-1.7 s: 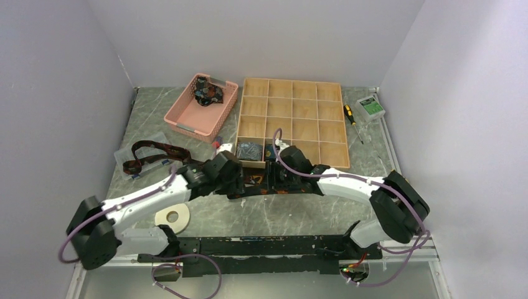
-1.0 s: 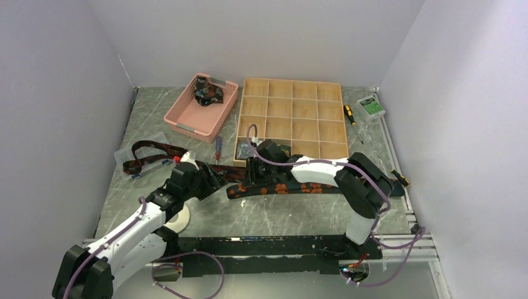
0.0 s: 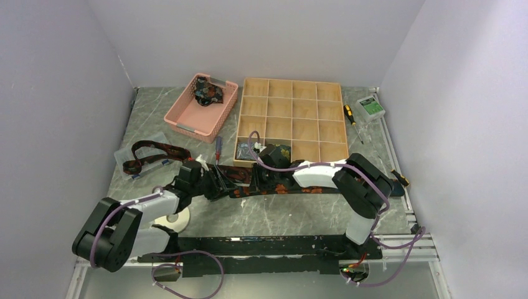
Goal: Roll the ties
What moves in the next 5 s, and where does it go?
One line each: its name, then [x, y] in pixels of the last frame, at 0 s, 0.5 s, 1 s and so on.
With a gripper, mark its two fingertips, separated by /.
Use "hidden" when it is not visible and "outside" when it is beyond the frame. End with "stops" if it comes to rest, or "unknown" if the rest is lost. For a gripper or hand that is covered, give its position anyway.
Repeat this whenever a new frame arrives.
dark tie with orange flowers: [315, 188] [314, 188] [314, 188] [311, 188] stops
robot's left gripper: [229, 192]/[237, 186] [230, 195]/[236, 191] [231, 195]/[234, 193] [228, 191]/[228, 191] [216, 193]/[217, 193] [215, 195]/[215, 194] [220, 194]/[220, 194] [229, 193]/[229, 193] [229, 191]/[229, 191] [237, 192]/[238, 192] [241, 192]/[250, 193]
robot's right gripper: [249, 191]/[251, 190] [246, 191]/[248, 191] [244, 192]/[246, 191] [245, 191]/[249, 191] [234, 186]/[236, 186] [226, 193]/[227, 193] [224, 195]/[225, 195] [230, 195]/[233, 194] [240, 190]/[244, 190] [269, 190]/[274, 190] [275, 186]/[281, 186]

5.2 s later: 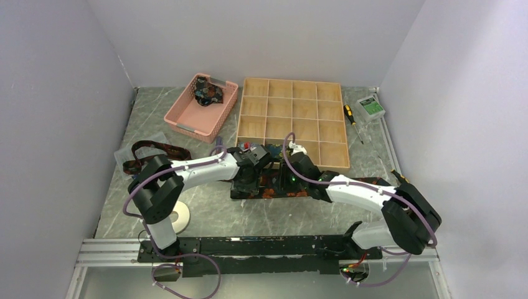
dark tie with orange flowers: [308, 190] [308, 190] [308, 190] [308, 190] [308, 190] [308, 190] [308, 190] [308, 190] [307, 190] [303, 190] [296, 190]
robot's left gripper: [241, 192]/[252, 193] [238, 188]/[253, 189] [210, 187]/[224, 182] [216, 187]/[227, 180] [221, 191]/[230, 184] [226, 191]/[233, 185] [232, 192]/[238, 187] [230, 197]/[236, 192] [238, 196]/[239, 195] [227, 192]/[228, 191] [213, 198]/[215, 197]
robot's right gripper: [275, 184]/[282, 184] [264, 185]/[273, 185] [247, 187]/[257, 187] [243, 189]/[251, 190] [243, 192]/[246, 192] [243, 192]/[245, 193] [244, 193]/[245, 193] [244, 193]/[245, 193] [244, 193]/[245, 193] [242, 189]/[252, 191] [258, 178]/[272, 177]

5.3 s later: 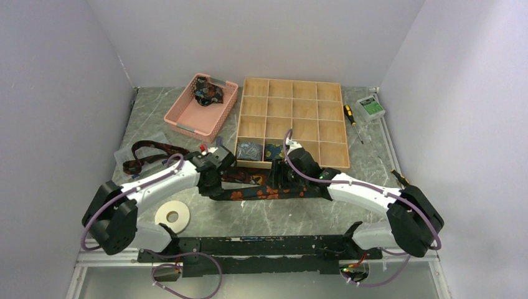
robot's left gripper: [211, 195]/[213, 194] [219, 194]/[221, 194] [226, 195]/[229, 195] [231, 197]/[244, 199] [227, 193]/[243, 193] [206, 192]/[220, 184] [208, 192]/[221, 185] [209, 198]/[222, 190] [216, 195]/[228, 189] [224, 194]/[234, 190] [231, 193]/[231, 193]
robot's right gripper: [266, 183]/[279, 182] [269, 186]/[282, 185] [275, 191]/[288, 190] [275, 191]/[288, 190] [267, 192]/[281, 191] [240, 194]/[251, 191] [234, 195]/[242, 193] [236, 194]/[241, 193] [240, 194]/[245, 193] stops

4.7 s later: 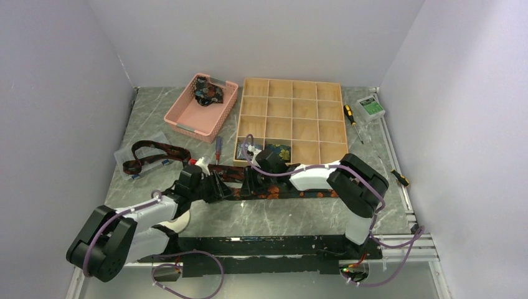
dark tie with orange flowers: [294, 192] [290, 191] [281, 191] stops
robot's left gripper: [229, 194]/[233, 193] [225, 187]/[226, 186] [212, 186]/[213, 186] [217, 189]/[219, 189] [220, 193]/[232, 195] [230, 189]/[246, 190] [197, 187]/[213, 180] [201, 188]/[215, 180] [204, 191]/[218, 184] [214, 190]/[226, 184] [224, 189]/[231, 186]
robot's right gripper: [241, 194]/[245, 193] [245, 187]/[257, 184] [268, 187]/[280, 186] [274, 186]/[286, 185] [279, 189]/[291, 188] [275, 191]/[288, 191] [246, 194]/[258, 191] [230, 193]/[241, 190] [235, 188]/[242, 187] stops

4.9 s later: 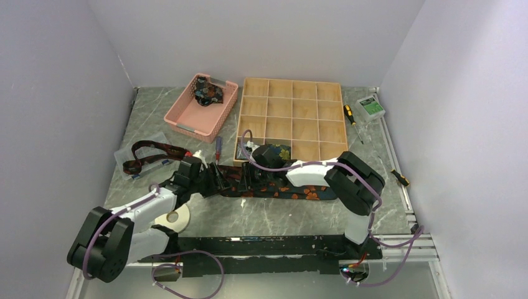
robot's left gripper: [222, 189]/[231, 185] [226, 188]/[229, 187] [223, 184]/[227, 183] [227, 182]/[231, 183] [229, 187]/[232, 188] [234, 188]/[245, 191] [232, 183]/[248, 184] [202, 185]/[215, 177] [215, 185]/[226, 178] [222, 187]/[231, 180] [233, 189]/[242, 184]
robot's right gripper: [239, 189]/[244, 189] [236, 189]/[245, 188] [266, 181]/[280, 180] [287, 187]/[301, 187] [289, 188]/[303, 188] [290, 188]/[303, 189] [283, 191]/[297, 191] [247, 184]/[260, 183] [241, 186]/[252, 185] [248, 187]/[258, 187] [249, 187]/[258, 187]

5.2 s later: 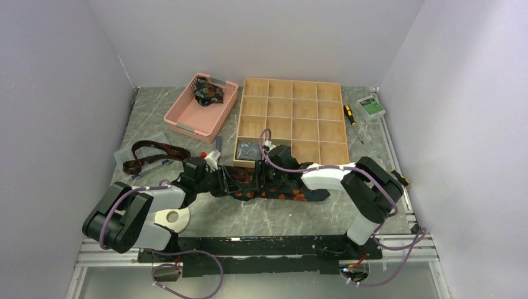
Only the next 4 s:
robot's left gripper: [238, 190]/[241, 189] [236, 182]/[238, 182] [231, 180]/[233, 180] [238, 182]/[242, 183] [242, 183]/[255, 187] [251, 182]/[267, 183] [230, 171]/[246, 168] [222, 182]/[234, 180] [239, 194]/[244, 195]
robot's right gripper: [249, 187]/[258, 187] [256, 179]/[270, 179] [280, 188]/[295, 188] [289, 190]/[303, 191] [291, 191]/[306, 192] [290, 192]/[304, 193] [273, 188]/[285, 188] [248, 183]/[260, 182] [255, 187]/[266, 187]

